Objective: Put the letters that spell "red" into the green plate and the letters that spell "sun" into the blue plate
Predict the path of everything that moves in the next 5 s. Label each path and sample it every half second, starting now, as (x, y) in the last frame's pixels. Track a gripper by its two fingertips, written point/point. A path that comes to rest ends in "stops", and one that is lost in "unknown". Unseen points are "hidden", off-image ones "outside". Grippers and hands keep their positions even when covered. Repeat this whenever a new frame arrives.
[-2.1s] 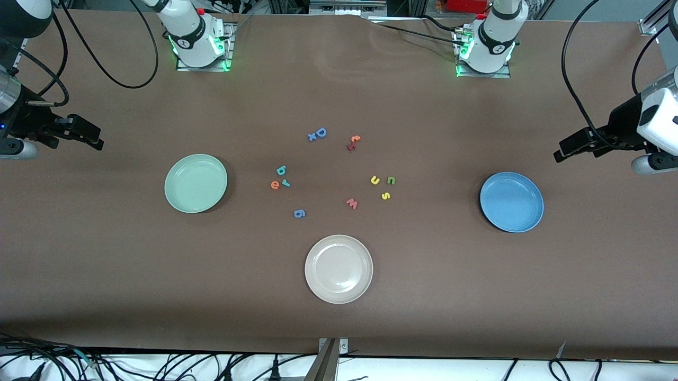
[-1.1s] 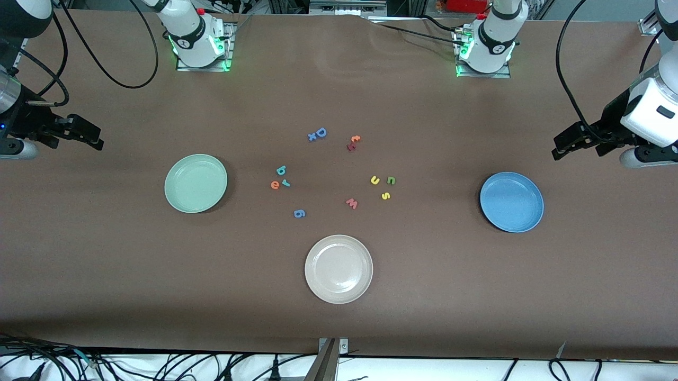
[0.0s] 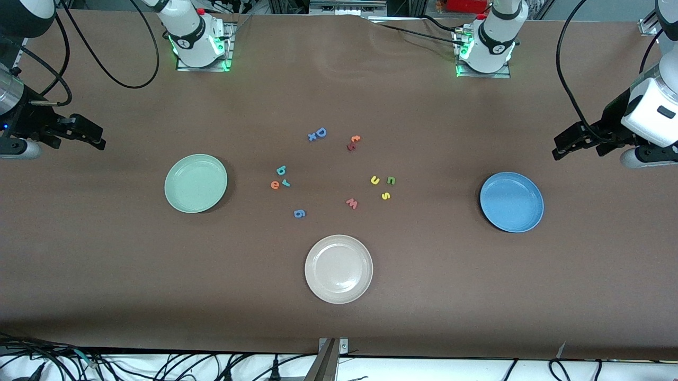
robot's right gripper: (62, 145)/(102, 146) (63, 145)/(103, 146) (65, 145)/(106, 146) (65, 145)/(106, 146) (67, 148)/(107, 149) (68, 151)/(108, 152) (73, 153)/(113, 153) (80, 156)/(120, 155) (89, 160)/(129, 159) (130, 154)/(167, 149) (202, 162)/(236, 165)

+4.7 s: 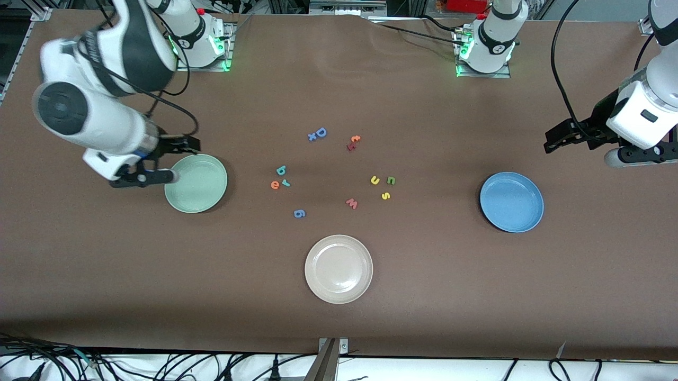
robot's left gripper: (546, 149)/(586, 146) (546, 149)/(586, 146) (545, 149)/(585, 146) (516, 163)/(552, 162) (471, 175)/(506, 176) (433, 178)/(466, 185) (410, 176)/(438, 187) (388, 170)/(416, 176) (384, 171)/(410, 175) (382, 177)/(406, 180) (381, 176)/(403, 179)
robot's right gripper: (157, 155)/(193, 151) (218, 169)/(250, 174) (255, 178)/(279, 192) (264, 182)/(279, 193) (266, 180)/(280, 191) (268, 178)/(282, 189) (268, 181)/(279, 193) stops

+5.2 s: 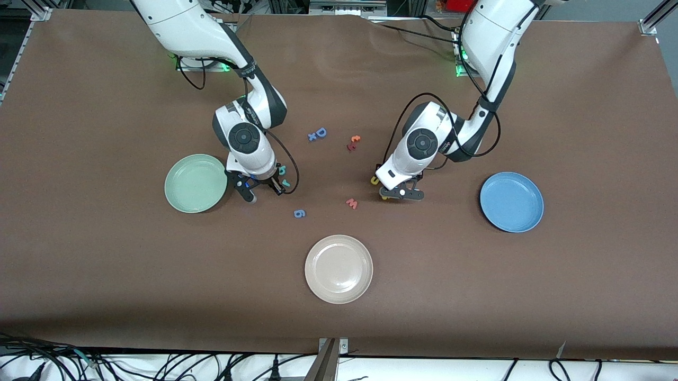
robot's left gripper: (381, 177)/(403, 179) (381, 177)/(401, 179) (384, 179)/(396, 180) (385, 179)/(392, 180) (411, 192)/(419, 193) (468, 199)/(476, 201) (507, 198)/(515, 202) (523, 200)/(530, 203) (519, 202)/(526, 205) (515, 201)/(530, 206) (504, 198)/(519, 204)
robot's right gripper: (272, 183)/(277, 189) (256, 187)/(262, 193) (202, 189)/(209, 194) (186, 184)/(193, 189) (176, 182)/(193, 195) (205, 170)/(227, 185) (239, 163)/(263, 175) (259, 163)/(276, 171) (266, 162)/(281, 169) (273, 165)/(287, 171) (274, 166)/(288, 172)

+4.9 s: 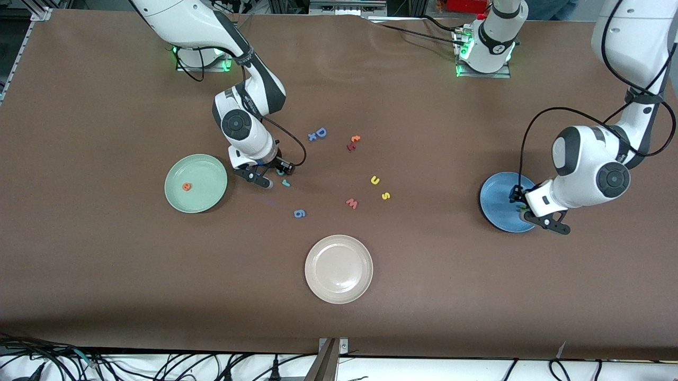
teal letter d: (281, 170) (281, 170) (281, 170) (281, 170) (278, 171) (275, 173) hidden hidden hidden hidden (200, 171)
robot's left gripper: (510, 200)/(525, 206) (458, 191)/(476, 194) (415, 183)/(433, 189) (405, 190)/(420, 202) (391, 189)/(404, 203) (380, 189)/(391, 203) (385, 193)/(394, 207) (384, 192)/(393, 206) (385, 192)/(392, 206) (387, 198)/(389, 202) (391, 204)/(392, 206)
robot's right gripper: (274, 166)/(288, 172) (274, 166)/(288, 173) (275, 167)/(287, 173) (277, 168)/(285, 172) (277, 169)/(284, 172) (253, 171)/(261, 174) (197, 170)/(205, 173) (189, 166)/(206, 171) (195, 166)/(219, 173) (243, 168)/(262, 177) (276, 176)/(294, 183)

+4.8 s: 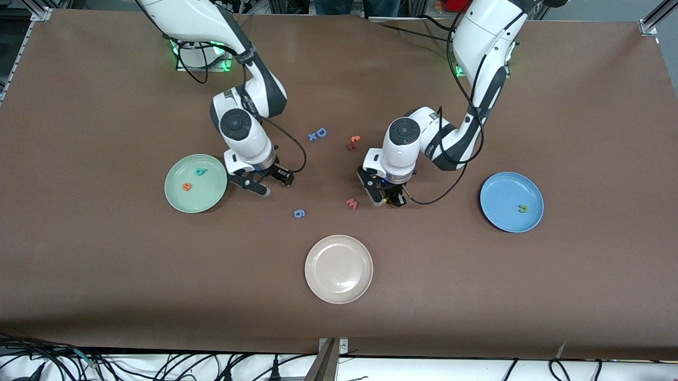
teal letter r: hidden (286, 183) hidden hidden hidden hidden hidden hidden hidden (204, 183) (204, 183)
yellow letter s: (386, 196) hidden hidden hidden hidden hidden hidden (506, 204) stops
robot's left gripper: (388, 199)/(389, 201) (418, 212)/(420, 214) (488, 208)/(490, 210) (511, 199)/(514, 200) (503, 199)/(512, 203) (493, 198)/(504, 202) (449, 187)/(473, 197) (405, 176)/(431, 189) (385, 183)/(408, 199) (372, 179)/(394, 193) (366, 174)/(385, 187)
robot's right gripper: (269, 175)/(287, 183) (280, 178)/(297, 184) (280, 180)/(295, 186) (281, 181)/(293, 186) (282, 184)/(290, 186) (248, 184)/(256, 187) (196, 184)/(205, 186) (193, 182)/(210, 186) (173, 172)/(204, 177) (119, 156)/(155, 155) (80, 144)/(118, 144)

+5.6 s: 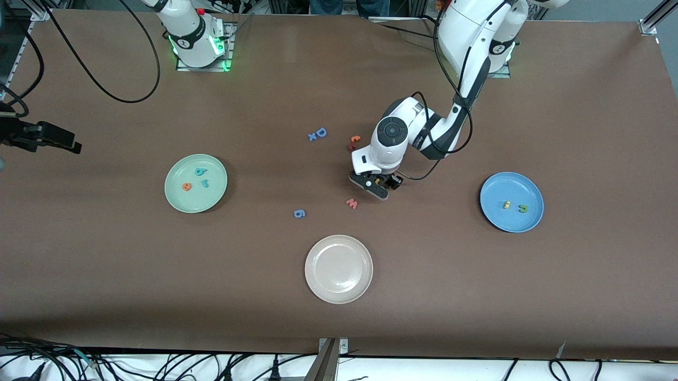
robot's left gripper: (369, 175)/(385, 185) (371, 178)/(383, 185) (374, 180)/(380, 184) (408, 198)/(415, 203) (481, 204)/(488, 209) (505, 202)/(513, 205) (498, 202)/(506, 204) (493, 201)/(510, 207) (502, 206)/(532, 216) (546, 197)/(587, 210) (570, 188)/(616, 201)
robot's right gripper: (39, 147)/(79, 149) (39, 121)/(82, 121) (48, 129)/(90, 129) stops

